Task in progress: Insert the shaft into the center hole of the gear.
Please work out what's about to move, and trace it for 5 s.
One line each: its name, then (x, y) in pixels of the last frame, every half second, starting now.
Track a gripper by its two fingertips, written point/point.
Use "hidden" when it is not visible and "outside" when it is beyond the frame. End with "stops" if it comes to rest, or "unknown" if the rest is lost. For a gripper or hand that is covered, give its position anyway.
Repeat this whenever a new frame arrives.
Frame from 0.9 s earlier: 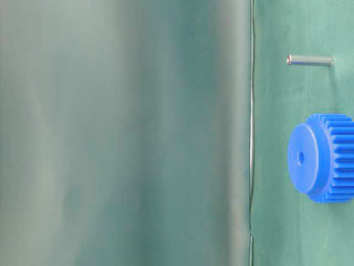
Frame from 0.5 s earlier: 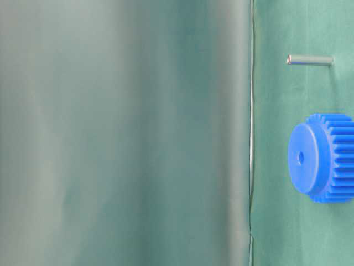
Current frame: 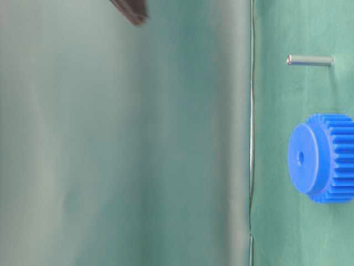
silver metal shaft: (310, 60) (310, 60) (310, 60) (288, 66) (266, 72) (247, 79) (240, 112) (253, 155) (277, 160) (269, 160) (269, 159)
black robot gripper: (140, 24)/(146, 19) (255, 64)/(236, 66) (297, 66)/(274, 66) (273, 73)/(257, 72) (248, 80)/(240, 78) (228, 88)/(225, 86) (222, 122)/(219, 119) (235, 166)/(232, 163) (260, 173)/(256, 169) (253, 172)/(250, 169) (253, 171)/(250, 168)

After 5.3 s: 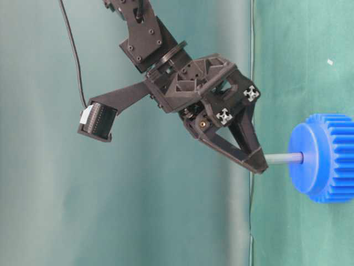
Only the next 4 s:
silver metal shaft: (280, 158) (294, 158) (309, 158) (314, 158) stops
black robot gripper: (264, 171)/(260, 168) (279, 170)/(275, 167) (294, 169)/(290, 166) (301, 169)/(291, 164) (285, 170)/(262, 163) (217, 158)/(204, 150) (183, 108)/(178, 98) (150, 59)/(152, 46) (132, 31)/(138, 17)

